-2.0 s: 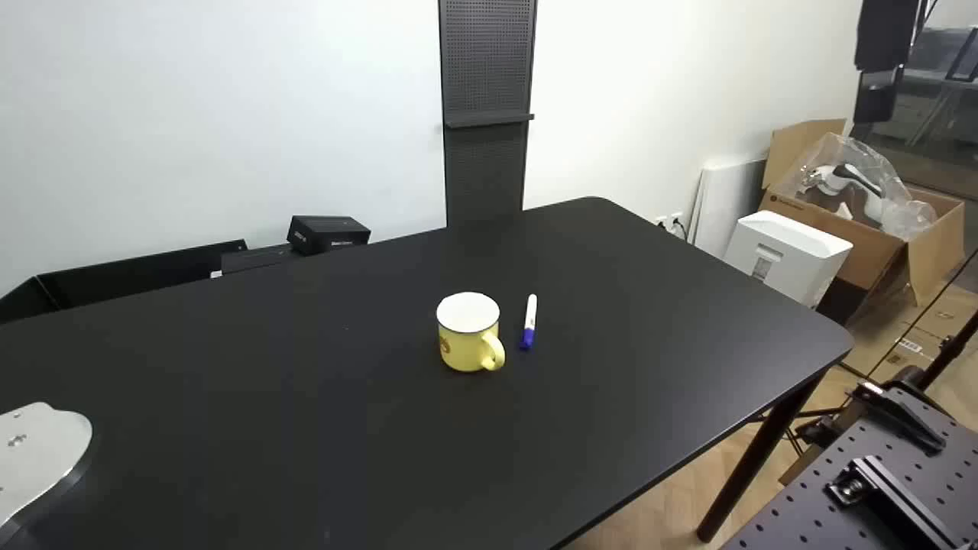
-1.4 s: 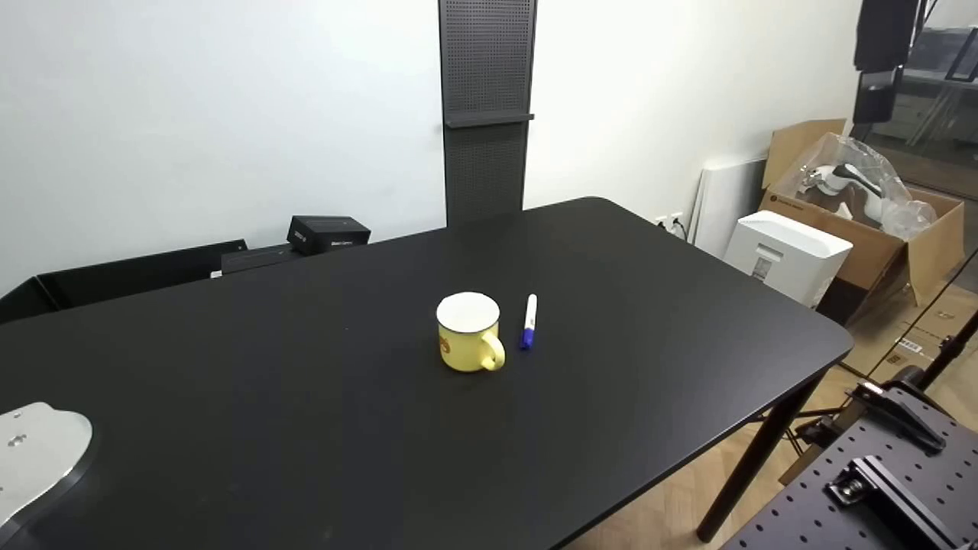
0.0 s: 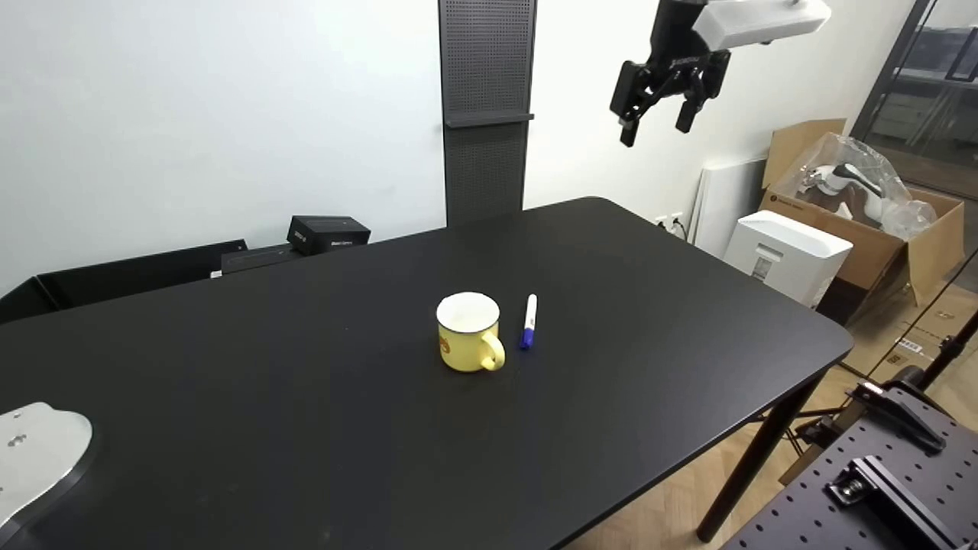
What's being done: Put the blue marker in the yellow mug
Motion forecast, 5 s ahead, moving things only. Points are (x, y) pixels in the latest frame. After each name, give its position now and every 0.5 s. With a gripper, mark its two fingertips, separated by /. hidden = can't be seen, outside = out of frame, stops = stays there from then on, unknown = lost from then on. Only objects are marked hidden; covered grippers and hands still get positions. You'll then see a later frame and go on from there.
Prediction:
blue-capped white marker: (529, 322) (529, 322) (529, 322) (529, 322) (529, 322) (529, 322) (529, 322) (530, 322) (527, 318) (514, 278) (492, 248)
gripper: (679, 129)/(628, 142) (637, 152)/(587, 163) (624, 170)/(574, 178) (602, 231)/(552, 235) (570, 268)/(521, 270) (557, 298)/(509, 297) (553, 312)/(510, 310) (541, 321)/(523, 320) (530, 318)/(521, 317) (522, 275)/(512, 275) (491, 230)/(482, 232)

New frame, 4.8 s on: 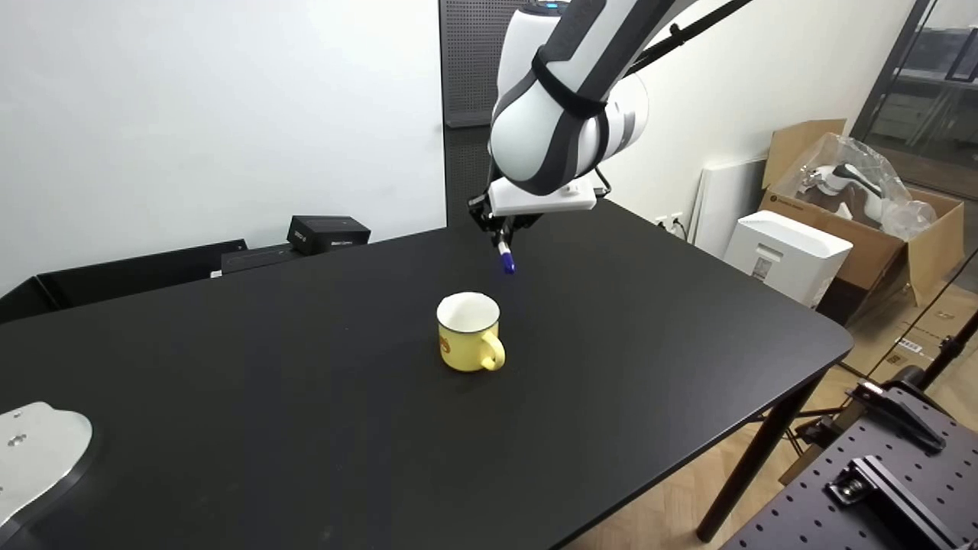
blue-capped white marker: (503, 247) (476, 248) (452, 250) (454, 255) (455, 260) (450, 268) (448, 283) (459, 286) (467, 291) (470, 298) (470, 308)
gripper: (506, 243)/(497, 244) (469, 226)/(459, 227) (452, 244)/(443, 247) (449, 260)/(439, 262) (466, 243)/(456, 247) (446, 258)/(436, 261) (442, 272)/(432, 276) (456, 270)/(447, 274) (466, 281)/(456, 285) (469, 283)/(460, 287) (479, 285)/(453, 296)

